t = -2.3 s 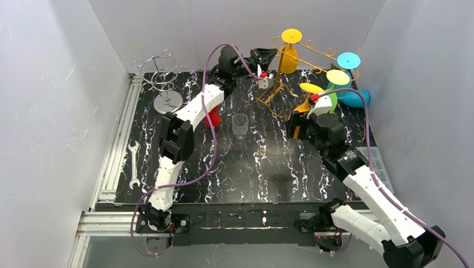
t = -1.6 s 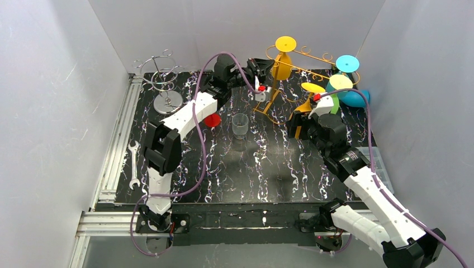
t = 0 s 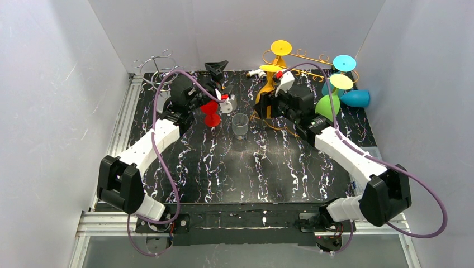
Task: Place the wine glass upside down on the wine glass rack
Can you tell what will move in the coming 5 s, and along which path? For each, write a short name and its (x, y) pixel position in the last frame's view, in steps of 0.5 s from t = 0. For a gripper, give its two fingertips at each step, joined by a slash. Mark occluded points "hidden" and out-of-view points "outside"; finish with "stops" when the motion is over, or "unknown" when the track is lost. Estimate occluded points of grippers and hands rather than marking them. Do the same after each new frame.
robot's left gripper: (229, 63)/(234, 84) (229, 63)/(233, 85) (228, 63)/(233, 84) (229, 65)/(233, 85) (227, 63)/(232, 84) (228, 63)/(232, 85) (228, 63)/(232, 85) (227, 63)/(232, 85) (227, 63)/(232, 84) (227, 63)/(232, 85) (217, 63)/(225, 85)
robot's right gripper: (255, 105)/(272, 99) (257, 99)/(274, 93) (258, 98)/(274, 92) (257, 100)/(274, 94) (256, 101)/(272, 95) (254, 100)/(270, 94) (256, 99)/(272, 92) (259, 97)/(275, 91) (257, 97)/(276, 91) (255, 103)/(274, 96) (288, 115)/(312, 113)

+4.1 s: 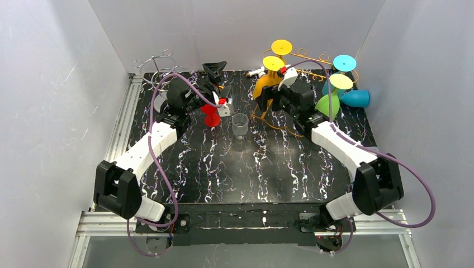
green wine glass: (332, 98) (332, 98) (330, 100) (327, 98) (323, 123) (320, 177) (312, 194) (308, 204) stops
robot's left gripper: (227, 63)/(232, 85) (223, 65)/(229, 87) (207, 62)/(218, 84) (204, 66)/(215, 89) (204, 74)/(214, 97) (205, 75)/(214, 98) (205, 78)/(214, 101) (209, 81)/(216, 104) (210, 81)/(217, 104) (212, 84)/(217, 106) (213, 85)/(218, 107)
robot's right gripper: (256, 98)/(275, 92) (277, 109)/(299, 105) (325, 112)/(351, 122) (351, 85)/(373, 102) (376, 60)/(391, 82) (374, 82)/(387, 103) (358, 92)/(365, 111) (347, 87)/(353, 105) (350, 86)/(356, 103) (346, 97)/(349, 107) (344, 103)/(344, 105)

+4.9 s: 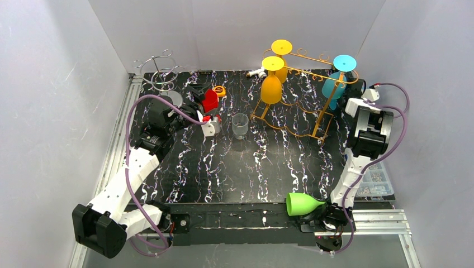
blue wine glass: (351, 98) (358, 97) (362, 103) (350, 120) (316, 129) (274, 126) (233, 141) (231, 141) (220, 150) (218, 134) (208, 88)
robot's left gripper: (212, 85)/(218, 107) (213, 85)/(218, 108) (211, 85)/(217, 108) (211, 92)/(218, 117) (215, 91)/(219, 114) (233, 84)/(232, 102) (218, 81)/(220, 100) (202, 113)/(202, 126) (210, 129)/(208, 140) (208, 139)/(208, 139) (197, 97)/(197, 97)
robot's right gripper: (344, 99)/(345, 102) (350, 102)/(351, 104) (357, 111)/(358, 114) (342, 136)/(344, 138) (309, 142)/(310, 143) (295, 135)/(296, 135) (244, 156)/(246, 155) (247, 148)/(248, 146) (237, 159)/(238, 157) (218, 145)/(226, 131) (263, 79)/(281, 70)

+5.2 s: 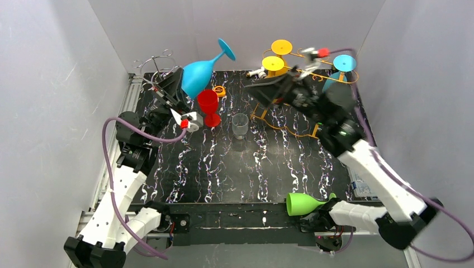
blue wine glass: (204, 72) (188, 65) (195, 79) (209, 86) (237, 93) (294, 108) (305, 97) (300, 93) (295, 90) (290, 86) (292, 85)
robot's left gripper: (182, 70)/(182, 70) (165, 71)/(165, 71) (172, 79)/(172, 79) (173, 83)/(179, 87) (173, 86)/(198, 108) (186, 89)/(205, 112) (192, 90)/(209, 113) (192, 92)/(208, 115) stops
robot's right gripper: (244, 87)/(254, 82) (213, 92)/(213, 80) (186, 104)/(188, 87) (177, 102)/(179, 87) (238, 107)/(251, 95) (274, 128)/(295, 121) (289, 107)/(309, 104) (279, 104)/(297, 100) (277, 100)/(294, 97) (276, 96)/(294, 93) (278, 96)/(295, 94)

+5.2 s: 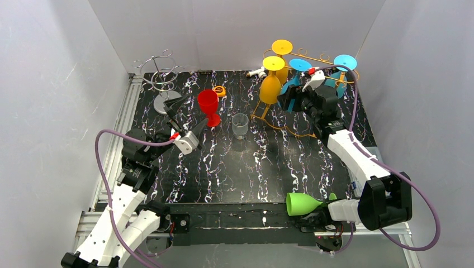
green wine glass: (308, 204) (308, 204) (308, 204) (308, 204) (308, 204) (308, 204) (288, 200) (252, 188) (239, 167) (229, 141) (234, 124)
robot's left gripper: (192, 95)/(207, 117) (192, 95)/(207, 118) (192, 95)/(208, 118) (191, 99)/(206, 121) (191, 102)/(207, 124) (189, 104)/(205, 127) (189, 106)/(204, 128) (188, 106)/(204, 129) (179, 102)/(199, 125) (188, 111)/(202, 138) (193, 114)/(209, 123)
robot's right gripper: (278, 96)/(295, 93) (277, 97)/(294, 95) (278, 100)/(296, 98) (277, 137)/(297, 136) (272, 185)/(294, 178) (283, 198)/(302, 190) (293, 199)/(300, 196) (284, 185)/(284, 185) (257, 163)/(257, 163) (258, 139)/(258, 139) (256, 114)/(256, 114)

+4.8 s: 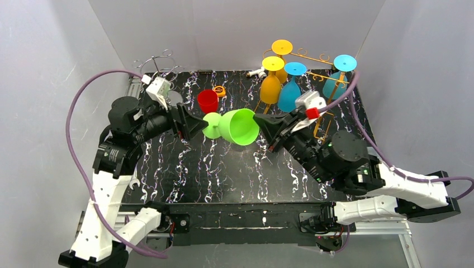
green wine glass: (233, 127) (235, 121) (229, 121) (220, 132) (210, 132) (204, 134) (200, 136) (201, 136) (200, 138) (205, 138) (240, 131)
robot's left gripper: (192, 114)/(208, 124) (208, 112)/(212, 112) (211, 113)/(211, 113) (195, 103)/(195, 103) (187, 101)/(187, 101) (191, 121)/(191, 121) (191, 122)/(191, 122) (192, 124)/(192, 124) (192, 125)/(192, 125) (185, 113)/(195, 129) (188, 117)/(197, 139)
robot's right gripper: (255, 115)/(255, 115) (259, 110)/(259, 110) (252, 110)/(252, 110) (237, 136)/(262, 120) (262, 154)/(282, 135) (236, 151)/(257, 129) (227, 148)/(240, 128) (213, 158)/(218, 137) (200, 158)/(202, 139) (205, 159)/(207, 141) (251, 146)/(263, 130)

